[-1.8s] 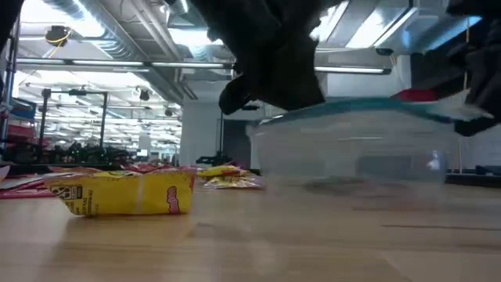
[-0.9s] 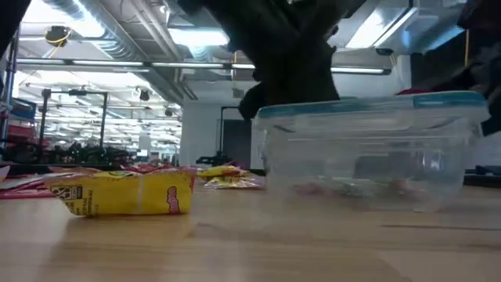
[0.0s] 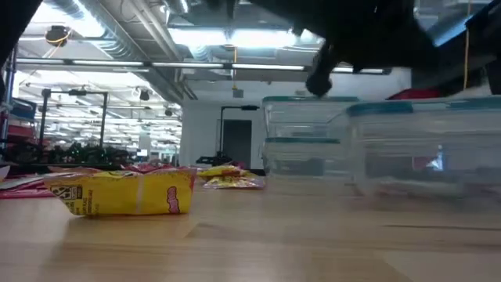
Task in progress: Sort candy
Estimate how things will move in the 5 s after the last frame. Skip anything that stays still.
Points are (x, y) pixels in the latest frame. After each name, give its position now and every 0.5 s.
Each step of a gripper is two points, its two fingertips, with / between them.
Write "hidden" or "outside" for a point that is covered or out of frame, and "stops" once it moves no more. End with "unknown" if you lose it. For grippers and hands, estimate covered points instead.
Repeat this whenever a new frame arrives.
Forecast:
blue-lidded container with candy: (432, 153) (424, 152) (415, 151) (407, 150) (410, 149) (414, 148) (436, 146) (463, 147) (480, 150) (492, 152) (492, 152)
left gripper: (419, 72)/(438, 64) (393, 88)/(415, 80) (368, 103)/(391, 97) (343, 119)/(368, 113) (350, 117)/(374, 111) (357, 115)/(381, 109) (388, 112)/(413, 104) (345, 106)/(358, 101) (258, 106)/(265, 103) (201, 107)/(207, 105) (214, 94)/(218, 92)
right gripper: (434, 91)/(499, 106) (454, 93)/(499, 110) (474, 96)/(499, 114) (493, 98)/(499, 118) (487, 95)/(499, 114) (480, 91)/(499, 111) (473, 88)/(499, 105) outside outside outside (429, 27)/(442, 28)

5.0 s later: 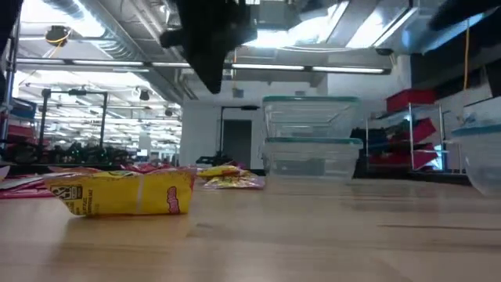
clear plastic container: (310, 121) (310, 121) (306, 122) (301, 115) (299, 71) (323, 44) (370, 97) (392, 138) (393, 144) (387, 145) (372, 146)
teal-rimmed latching lid: (310, 99) (310, 99) (307, 103) (303, 96) (303, 49) (325, 12) (374, 41) (394, 58) (395, 60) (389, 64) (374, 76)
left gripper: (214, 94)/(218, 92) (212, 94)/(218, 92) (208, 88)/(214, 86) (206, 80)/(212, 77) (211, 63)/(218, 61) outside outside outside outside (303, 73)/(327, 72) (286, 88)/(313, 86)
right gripper: (429, 27)/(442, 28) (346, 68)/(366, 84) (342, 87)/(351, 101) (338, 92)/(339, 105) (338, 53)/(338, 66) outside outside outside outside outside outside

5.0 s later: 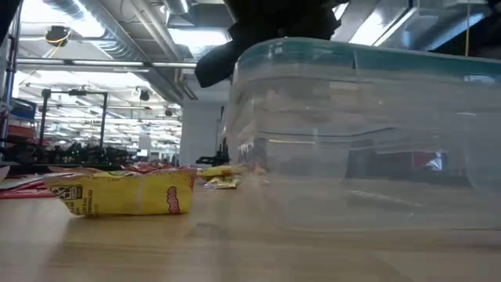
clear plastic container: (372, 146) (355, 147) (288, 146) (290, 147) (296, 147) (300, 148) (303, 148) (306, 149) (304, 151) (302, 152) (288, 152)
teal-rimmed latching lid: (374, 76) (359, 84) (291, 75) (293, 76) (298, 78) (303, 80) (306, 84) (308, 89) (306, 92) (304, 95) (289, 92)
yellow Starburst bag: (121, 193) (121, 193) (63, 197) (51, 197) stops
left gripper: (286, 88)/(313, 86) (270, 92)/(297, 91) (239, 88)/(266, 85) (266, 87)/(293, 84) (282, 89)/(311, 86) (281, 93)/(312, 90) (283, 95)/(314, 92) (284, 98)/(314, 95) (280, 99)/(310, 96) (276, 101)/(305, 98) (275, 98)/(304, 95)
right gripper: outside outside (452, 98)/(462, 105) (452, 117)/(460, 124) (446, 142)/(456, 155) (442, 151)/(450, 167) (436, 122)/(443, 134) (441, 74)/(453, 84) (456, 82)/(472, 93) (471, 91)/(490, 102) (445, 125)/(469, 136)

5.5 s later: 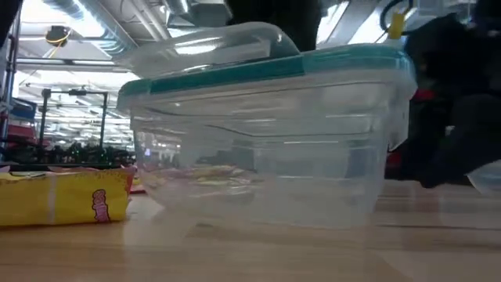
clear plastic container: (265, 150) (239, 148) (244, 148) (253, 150) (266, 156) (284, 156) (303, 155) (323, 154) (322, 154) (317, 154) (309, 154)
teal-rimmed latching lid: (266, 85) (239, 83) (244, 85) (253, 91) (267, 103) (285, 105) (304, 104) (323, 104) (323, 105) (318, 107) (309, 107)
left gripper: (276, 91)/(304, 88) (239, 78)/(266, 75) (231, 82)/(259, 80) (233, 90)/(261, 88) (248, 104)/(277, 102) (254, 107)/(284, 106) (259, 108)/(290, 107) (264, 109)/(295, 108) (261, 110)/(293, 109) (257, 111)/(290, 110) (261, 111)/(296, 110)
right gripper: (391, 175)/(423, 186) (371, 161)/(409, 166) (395, 115)/(425, 121) (407, 100)/(433, 104) (402, 130)/(430, 130) (406, 123)/(434, 125) (412, 107)/(439, 112) (418, 91)/(445, 100) (424, 120)/(459, 132) (431, 161)/(474, 175) (428, 143)/(452, 157)

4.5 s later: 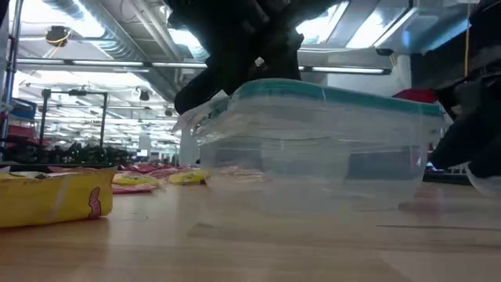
clear plastic container: (317, 154) (309, 154) (296, 154) (278, 154) (288, 154) (298, 153) (302, 153) (298, 154) (289, 153) (261, 148) (254, 147)
teal-rimmed latching lid: (318, 107) (309, 107) (296, 107) (279, 106) (289, 104) (299, 103) (304, 103) (299, 106) (289, 102) (261, 90) (254, 88)
left gripper: (257, 111)/(290, 110) (261, 111)/(296, 110) (268, 110)/(301, 108) (278, 108)/(313, 105) (285, 106)/(320, 103) (292, 104)/(328, 101) (292, 105)/(327, 102) (279, 108)/(312, 105) (260, 104)/(292, 101) (254, 92)/(287, 90) (257, 93)/(288, 90)
right gripper: (431, 161)/(474, 175) (428, 143)/(452, 157) (413, 146)/(431, 150) (402, 144)/(415, 149) (407, 123)/(423, 129) (412, 103)/(431, 110) (408, 95)/(428, 101) (402, 103)/(423, 104) (426, 103)/(452, 102) (402, 149)/(420, 161) (395, 160)/(423, 167)

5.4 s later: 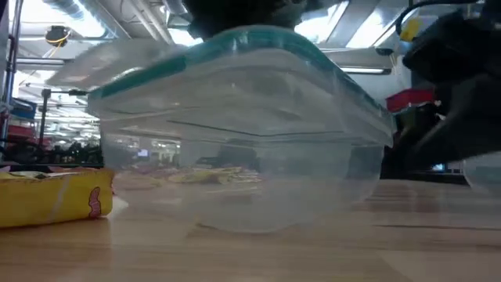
clear plastic container: (243, 144) (237, 143) (253, 143) (258, 144) (260, 145) (261, 146) (261, 146) (277, 151) (296, 156) stops
teal-rimmed latching lid: (243, 81) (237, 77) (253, 78) (258, 81) (260, 85) (262, 88) (262, 88) (275, 77) (291, 63) (331, 48) (362, 78)
right gripper: (382, 169)/(406, 166) (384, 149)/(398, 150) (403, 97)/(424, 103) (407, 83)/(429, 94) (407, 78)/(430, 94) (403, 76)/(424, 96) (380, 86)/(392, 106) (350, 52)/(357, 67) (317, 6)/(323, 16) (387, 4)/(402, 28) (415, 28)/(435, 49)

